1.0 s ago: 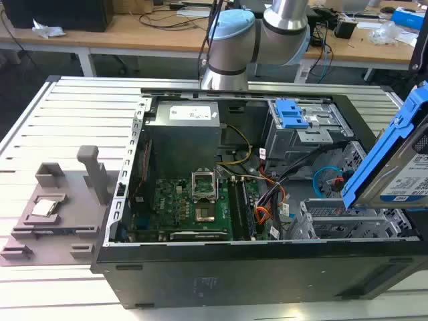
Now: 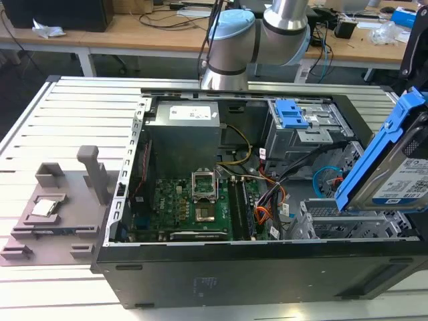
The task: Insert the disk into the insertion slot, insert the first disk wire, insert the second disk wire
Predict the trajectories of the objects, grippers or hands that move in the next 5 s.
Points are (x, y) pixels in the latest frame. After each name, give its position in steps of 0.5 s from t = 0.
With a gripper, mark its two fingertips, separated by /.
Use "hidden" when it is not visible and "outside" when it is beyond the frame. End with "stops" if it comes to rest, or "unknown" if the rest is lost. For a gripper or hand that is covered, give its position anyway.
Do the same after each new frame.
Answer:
hard disk in blue caddy: (421, 156) (418, 158) (415, 160) (412, 162) (409, 163) (406, 166) (403, 168) (400, 171) (396, 167) (392, 165) (389, 166)
gripper: (396, 131)/(412, 151) (393, 134)/(408, 154) (391, 137)/(405, 157) (390, 139)/(404, 159) (388, 142)/(401, 162) (386, 143)/(400, 163) (384, 146)/(398, 166) (381, 150)/(394, 170) (377, 146)/(390, 165) (375, 145)/(387, 163) (373, 147)/(385, 165)

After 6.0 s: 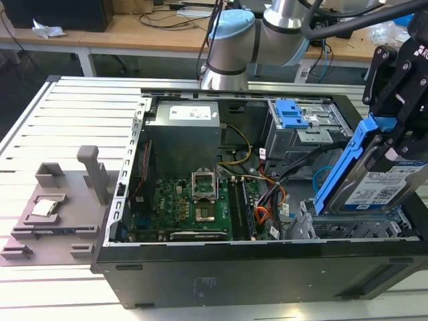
hard disk in blue caddy: (381, 167) (375, 167) (370, 170) (365, 178) (362, 183) (360, 185) (359, 188) (354, 195) (347, 205) (340, 216) (333, 227)
gripper: (361, 148)/(372, 165) (356, 147)/(366, 164) (350, 151)/(360, 168) (344, 161)/(353, 178) (342, 164)/(350, 181) (340, 167)/(348, 184) (339, 170)/(347, 187) stops

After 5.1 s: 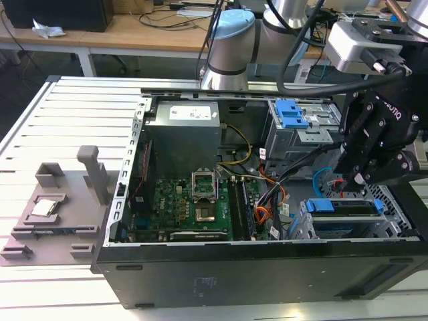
gripper: (338, 170)/(347, 187) (342, 178)/(342, 179) (342, 178)/(342, 179) (345, 179)/(345, 179) (355, 178)/(355, 179) (358, 180)/(358, 180) (358, 181)/(358, 181) (357, 182)/(358, 183) (355, 186)/(355, 186) (357, 192)/(357, 192) (357, 192)/(357, 192)

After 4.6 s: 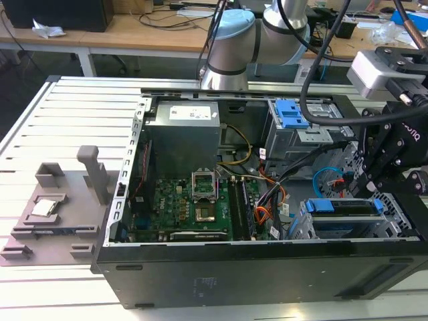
gripper: (357, 192)/(357, 192) (357, 192)/(357, 192) (356, 189)/(359, 195) (355, 186)/(361, 199) (363, 184)/(370, 197) (363, 176)/(369, 188) (361, 175)/(368, 187) (360, 173)/(366, 185) (356, 176)/(362, 187) (355, 179)/(361, 189) (357, 183)/(359, 186)

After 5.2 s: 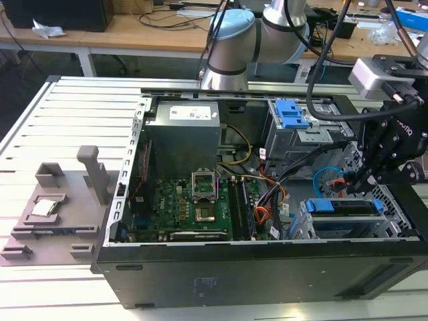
gripper: (357, 183)/(359, 187) (360, 189)/(362, 193) (360, 193)/(362, 197) (362, 194)/(364, 198) (362, 195)/(364, 199) (362, 196)/(364, 200) (361, 197)/(363, 201) (366, 186)/(371, 194) (376, 172)/(376, 172) (380, 167)/(380, 167) (380, 167)/(380, 167)

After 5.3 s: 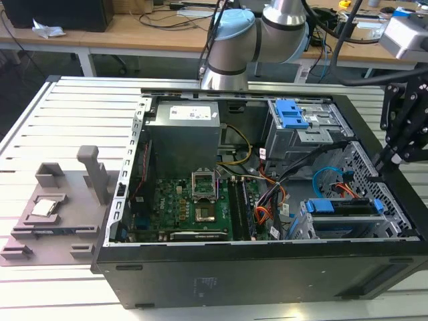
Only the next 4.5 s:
gripper: (380, 166)/(381, 168) (375, 160)/(382, 172) (355, 164)/(362, 175) (343, 169)/(350, 181) (340, 172)/(348, 183) (343, 176)/(345, 179) (348, 191)/(350, 194) (349, 196)/(352, 199) (347, 194)/(349, 198) (346, 194)/(348, 197)

